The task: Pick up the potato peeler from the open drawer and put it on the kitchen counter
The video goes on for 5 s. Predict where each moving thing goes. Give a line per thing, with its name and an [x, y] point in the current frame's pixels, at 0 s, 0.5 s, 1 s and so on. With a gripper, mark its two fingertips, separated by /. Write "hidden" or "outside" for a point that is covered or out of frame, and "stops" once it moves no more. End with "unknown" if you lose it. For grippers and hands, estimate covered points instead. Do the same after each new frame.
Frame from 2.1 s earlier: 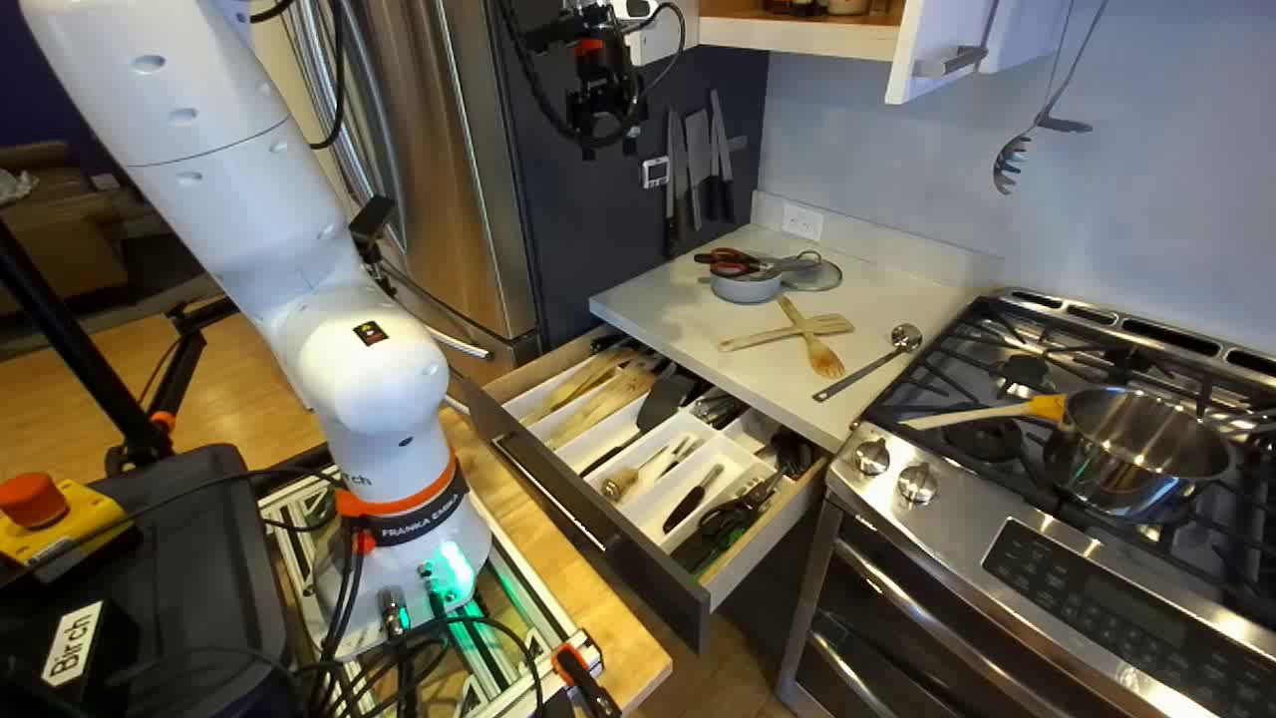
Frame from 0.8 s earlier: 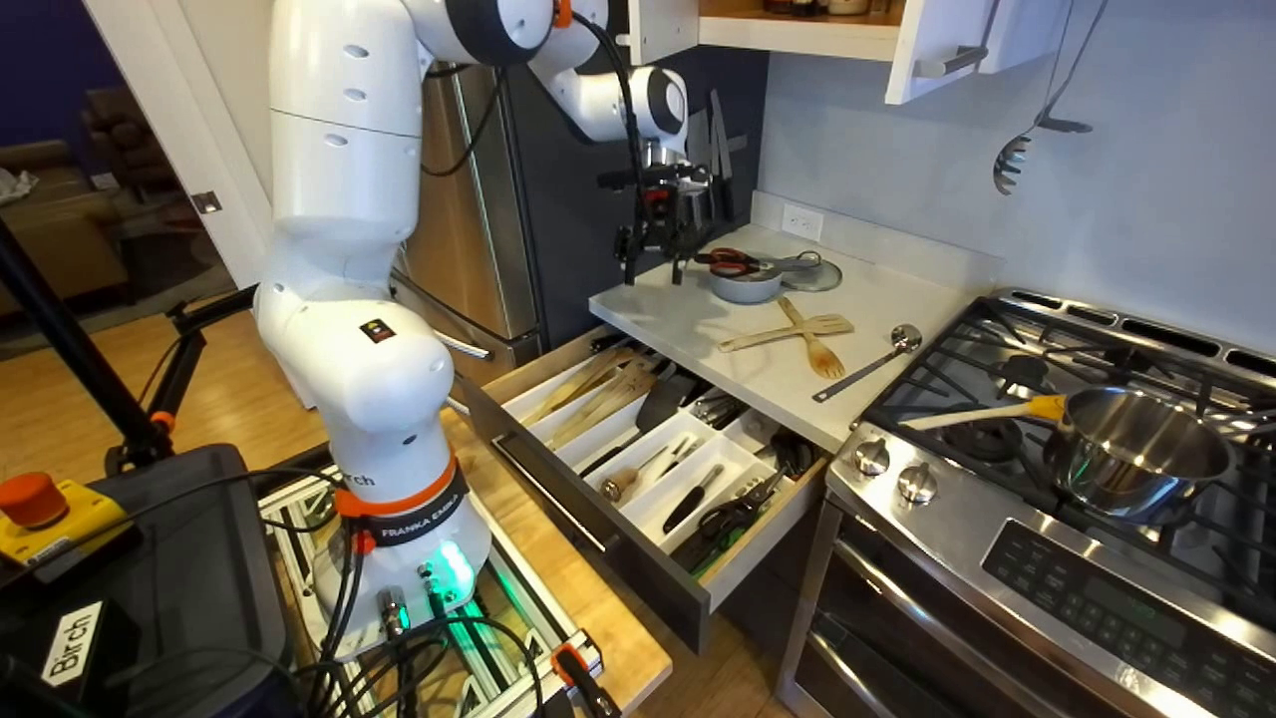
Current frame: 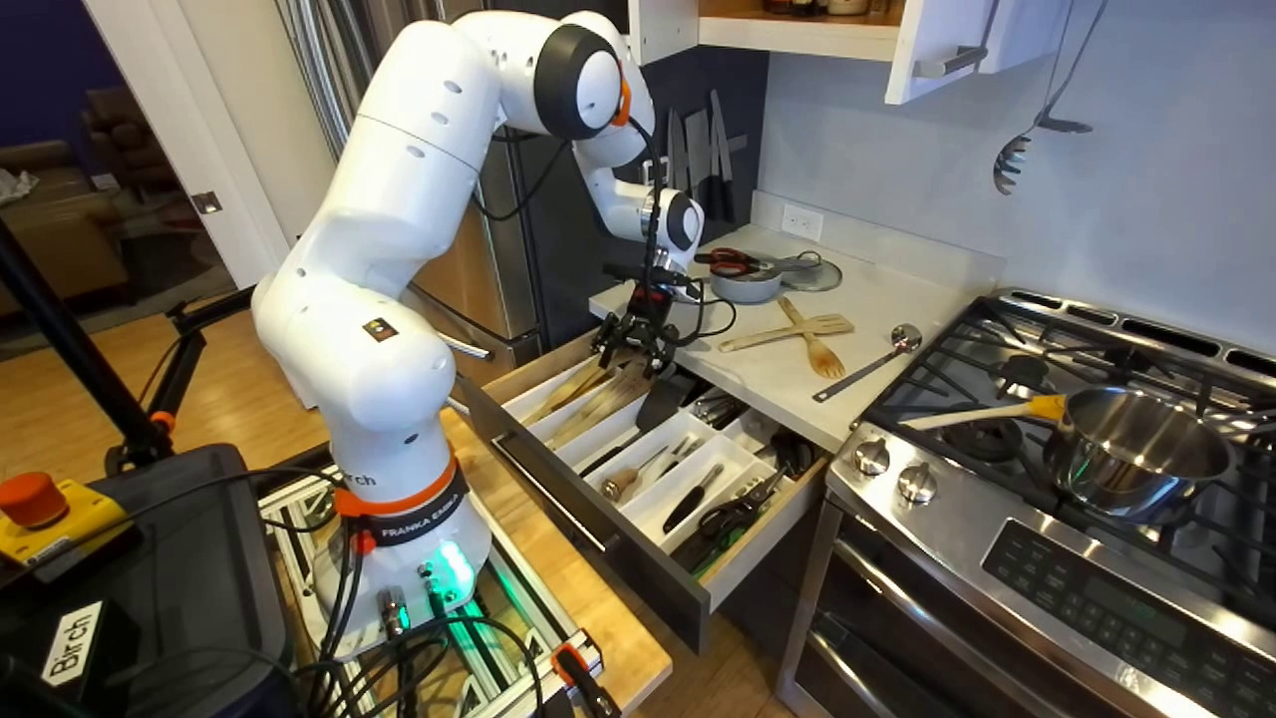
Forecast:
gripper: [648, 379]/[607, 369] [651, 397]/[615, 383] [655, 457]/[624, 430] [698, 459]/[662, 437] [723, 460]/[684, 441] [718, 452]/[677, 437] [719, 479]/[681, 467] [721, 478]/[678, 465] [706, 488]/[686, 482] [696, 507]/[672, 499] [693, 504]/[678, 499]

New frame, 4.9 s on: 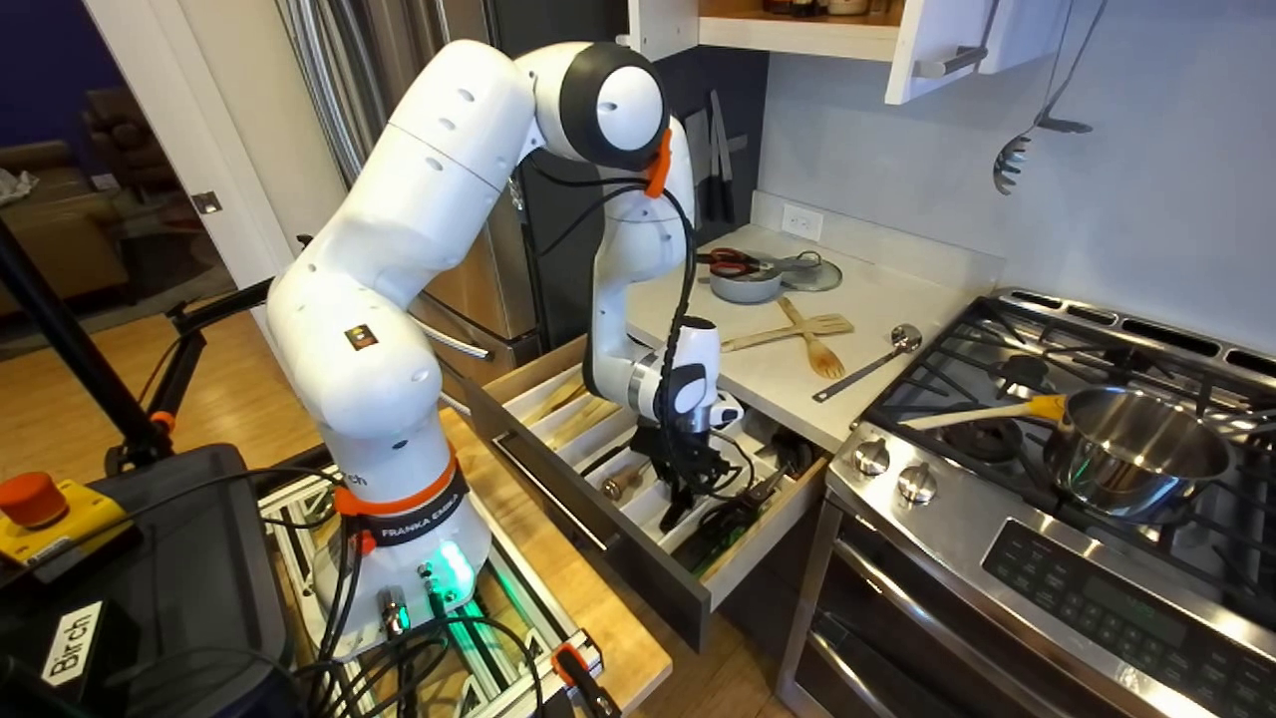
black potato peeler: [690, 497] [685, 495] [696, 465] [713, 386] [724, 323] [758, 293] [770, 297] [784, 302] [797, 307] [795, 308] [786, 321]
gripper: [692, 505]/[677, 500] [689, 510]/[675, 502] [705, 473]/[692, 463] [730, 371]/[717, 362] [727, 334]/[717, 323] [761, 307]/[755, 295] [767, 308]/[762, 299] [792, 324]/[786, 315] [796, 318]/[789, 310] [793, 318]/[786, 309] [806, 330]/[787, 308]

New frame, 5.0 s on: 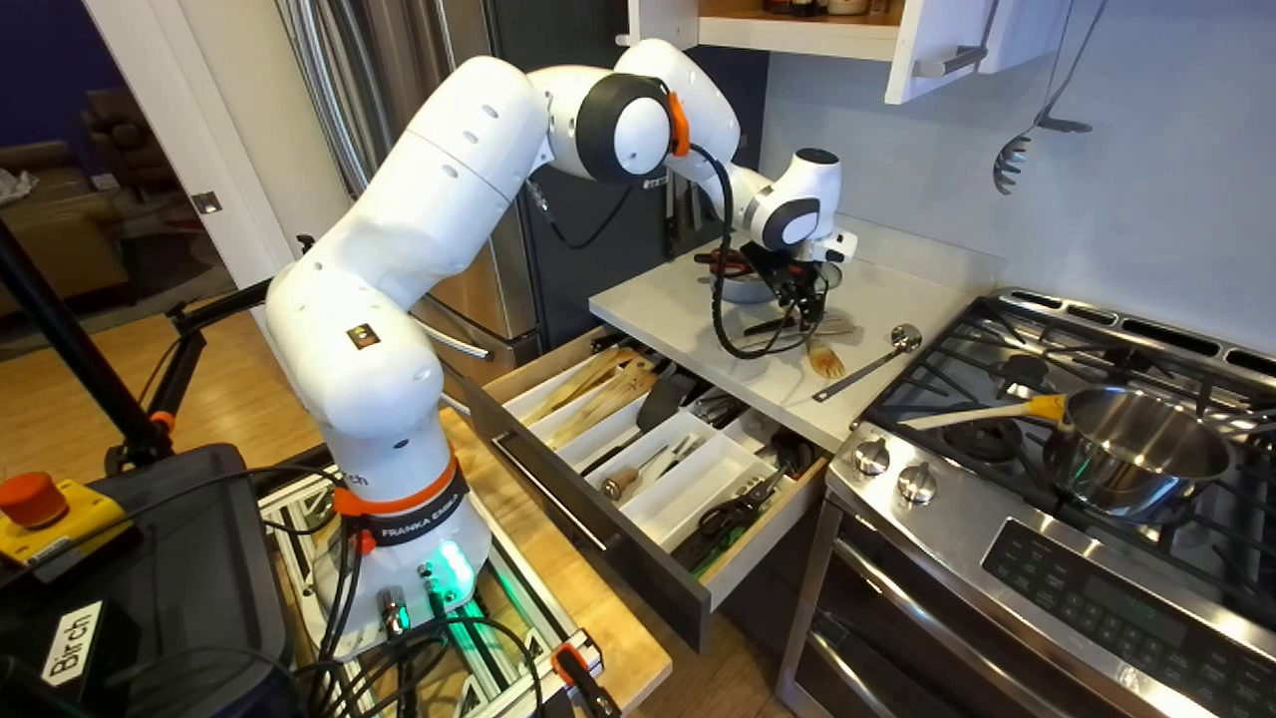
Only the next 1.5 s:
gripper: [806, 330]/[787, 308] [827, 343]/[792, 326] [815, 341]/[779, 325] [763, 367]/[734, 347]

